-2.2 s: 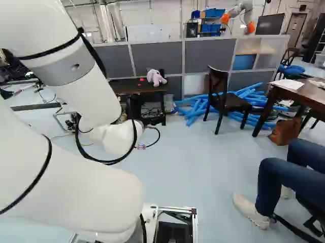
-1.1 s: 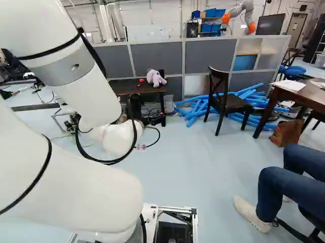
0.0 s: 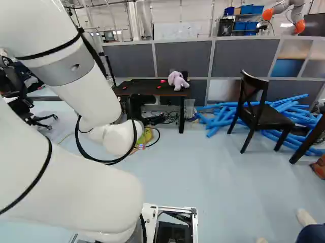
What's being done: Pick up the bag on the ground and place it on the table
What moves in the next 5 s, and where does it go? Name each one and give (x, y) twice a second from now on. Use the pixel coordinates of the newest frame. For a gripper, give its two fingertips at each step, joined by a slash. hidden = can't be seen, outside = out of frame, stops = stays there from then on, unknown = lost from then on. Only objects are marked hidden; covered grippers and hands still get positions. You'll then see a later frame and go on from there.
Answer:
yellow and green burlap tote bag: (136, 139) (140, 142) (143, 146) (149, 150) (151, 155) (153, 160) stops

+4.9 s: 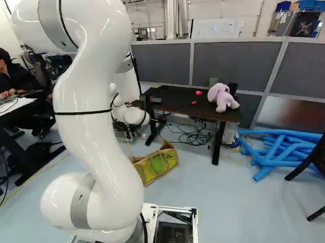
robot gripper: (166, 122)/(156, 118) (164, 126)/(157, 121) (163, 130)/(159, 122) (161, 134)/(161, 123) (160, 139)/(163, 126) (159, 142)/(163, 129) (158, 147)/(163, 132) (158, 151)/(163, 135) (157, 154)/(163, 139) (156, 158)/(164, 143) (157, 161)/(165, 147)

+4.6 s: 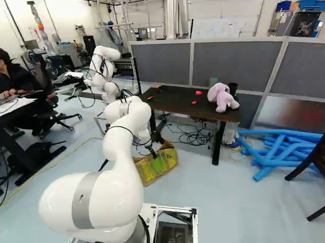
robot gripper: (156, 158)/(164, 144) (157, 162)/(165, 148) (156, 162)/(165, 149) (154, 161)/(161, 152) (153, 160)/(155, 156) (151, 161)/(153, 159) (151, 162)/(152, 160) (151, 162)/(153, 160) (152, 160)/(154, 158) (152, 158)/(154, 156) (151, 156)/(153, 154)

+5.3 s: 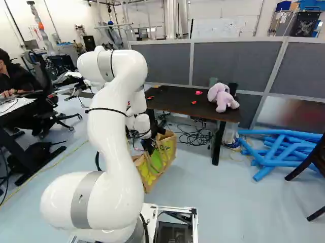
yellow and green burlap tote bag: (152, 161) (151, 160) (150, 158) (150, 156) (150, 155) (149, 152) (149, 148) (148, 145) (148, 140) (147, 136) (146, 132)
robot gripper: (151, 155)/(152, 153) (149, 154)/(151, 152) (149, 152)/(151, 150) (150, 150)/(151, 148) (150, 148)/(152, 146) (150, 145)/(152, 143) (150, 141)/(152, 139) (150, 138)/(152, 135) (150, 133)/(152, 131) (151, 128)/(152, 126) (151, 123)/(152, 121)

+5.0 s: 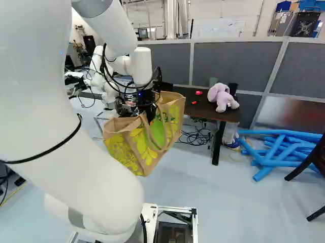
yellow and green burlap tote bag: (146, 132) (147, 127) (147, 122) (147, 117) (146, 113) stops
robot gripper: (151, 124)/(152, 121) (152, 117)/(154, 115) (153, 111)/(155, 109) (154, 105)/(155, 103) (154, 100)/(155, 98) (154, 97)/(155, 95) stops

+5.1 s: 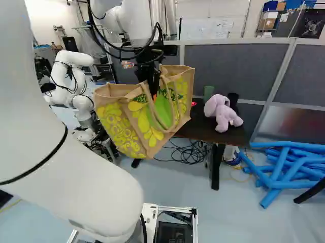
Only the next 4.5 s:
yellow and green burlap tote bag: (145, 111) (146, 111) (146, 111) (146, 111) (146, 111) (147, 109) (150, 105) (152, 104) (155, 106) (157, 107)
robot gripper: (154, 97)/(155, 95) (154, 97)/(155, 95) (154, 97)/(155, 95) (154, 97)/(155, 95) (154, 97)/(155, 95) (155, 95)/(156, 93) (157, 92)/(158, 90) (158, 91)/(160, 89) (160, 93)/(161, 91) (161, 94)/(163, 92)

